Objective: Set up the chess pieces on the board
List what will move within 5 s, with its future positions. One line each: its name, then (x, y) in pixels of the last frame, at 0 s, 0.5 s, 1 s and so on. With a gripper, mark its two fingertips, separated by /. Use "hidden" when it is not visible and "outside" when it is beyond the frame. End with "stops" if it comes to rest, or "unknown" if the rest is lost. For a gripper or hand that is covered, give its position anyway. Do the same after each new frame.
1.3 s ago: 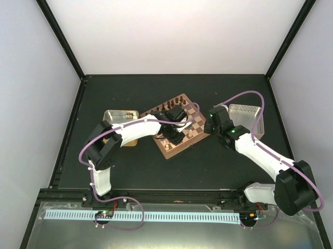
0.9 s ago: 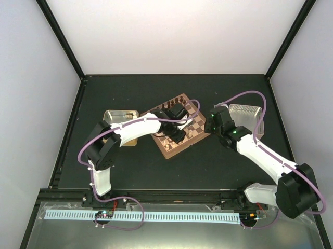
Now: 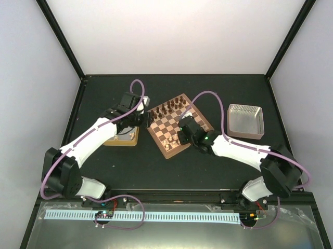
left gripper: (147, 127)/(150, 123) (151, 127)/(154, 123) (155, 127)/(158, 124) (159, 127)/(162, 124) (163, 127)/(166, 124) (167, 127)/(170, 125) (171, 127)/(174, 125) (174, 126)/(178, 126) (178, 126)/(181, 126) (182, 126)/(185, 126) (186, 126)/(189, 127)
right gripper: (182, 144)/(179, 136) (186, 143)/(184, 136) (190, 142)/(188, 135) (194, 141)/(193, 134) (198, 140)/(197, 133) (203, 139)/(202, 132) (207, 138)/(206, 132) (211, 137)/(211, 131) (215, 136)/(215, 130) (219, 135)/(220, 129) (224, 134)/(224, 128)

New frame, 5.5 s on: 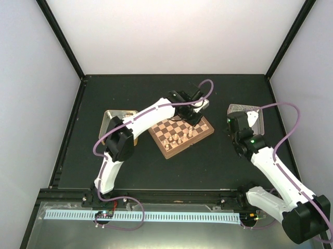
left gripper: (190, 126)/(193, 127) (189, 128)/(193, 129) (189, 129)/(193, 129) (190, 129)/(193, 130) (193, 131)/(196, 130) (179, 123)/(182, 122) (163, 115)/(167, 114) (138, 122)/(142, 121) (113, 140)/(118, 139) (113, 139)/(118, 138) (119, 133)/(122, 132)
right gripper: (228, 133)/(229, 128) (223, 132)/(224, 127) (223, 132)/(224, 127) (223, 132)/(224, 127) (223, 132)/(224, 127) (221, 132)/(222, 127) (219, 131)/(221, 126) (217, 130)/(219, 125) (216, 129)/(217, 124) stops

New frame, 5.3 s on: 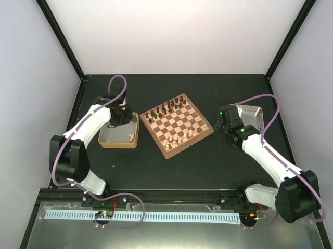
light wooden pawn: hidden hidden (172, 121) (178, 115) (182, 105) (184, 102) (184, 101) (182, 100) hidden hidden (182, 132)
left gripper: (127, 123)/(130, 121) (160, 121)/(163, 120) (170, 121)/(173, 119) (177, 115)/(178, 113) (180, 106)/(181, 103) (182, 104)/(183, 101) (183, 103)/(183, 100) (180, 101)/(181, 98) (183, 112)/(186, 111) (182, 123)/(186, 122) (180, 130)/(184, 129)
right gripper: (215, 128)/(217, 123) (215, 128)/(217, 122) (204, 127)/(204, 120) (188, 126)/(183, 118) (181, 126)/(175, 117) (181, 118)/(176, 109) (184, 113)/(182, 105) (192, 114)/(190, 107) (210, 130)/(211, 125) (216, 139)/(218, 134) (216, 141)/(218, 135)

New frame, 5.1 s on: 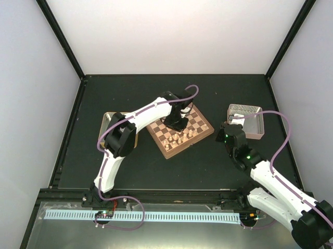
left gripper: (180, 132)/(183, 131) (179, 133)/(183, 131) (179, 133)/(184, 132) (177, 131)/(181, 130) (174, 129)/(178, 127) (172, 127)/(175, 125) (170, 125)/(173, 123) (167, 123)/(170, 121) (165, 121)/(167, 119) (163, 119)/(164, 117) (160, 117)/(162, 115)
right gripper: (216, 141)/(218, 135) (216, 141)/(217, 135) (215, 140)/(216, 135) (212, 138)/(213, 133) (209, 136)/(209, 131) (205, 133)/(205, 129) (202, 131)/(201, 127) (199, 129)/(198, 125) (196, 127)/(194, 123) (193, 124)/(190, 121) (190, 122)/(186, 119)

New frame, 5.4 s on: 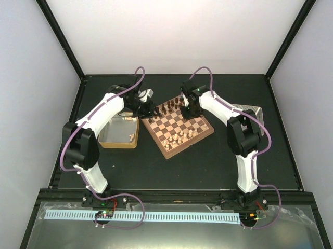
light wooden pawn: hidden hidden hidden hidden hidden hidden (174, 116) (177, 117) (181, 121) (186, 127) (186, 130)
left gripper: (158, 116)/(159, 113) (160, 117)/(161, 114) (160, 117)/(161, 115) (160, 117)/(161, 115) (164, 117)/(165, 115) (168, 117)/(169, 115) (173, 117)/(173, 115) (176, 118)/(177, 116) (179, 121)/(182, 119) (184, 128)/(187, 126) (184, 130)/(188, 128)
right gripper: (187, 120)/(183, 117) (185, 119)/(181, 117) (184, 122)/(180, 118) (183, 124)/(178, 121) (180, 123)/(177, 119) (177, 122)/(177, 117) (174, 121)/(176, 116) (183, 122)/(182, 116) (194, 125)/(191, 117) (206, 128)/(205, 117) (207, 129)/(206, 118)

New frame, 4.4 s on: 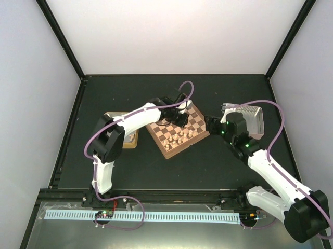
left gripper: (184, 127)/(187, 125) (184, 130)/(187, 128) (185, 131)/(188, 129) (185, 132)/(188, 130) (185, 133)/(189, 130) (178, 131)/(182, 128) (170, 129)/(174, 127) (162, 127)/(166, 125) (154, 125)/(159, 123) (147, 123)/(151, 121) (139, 121)/(143, 119)

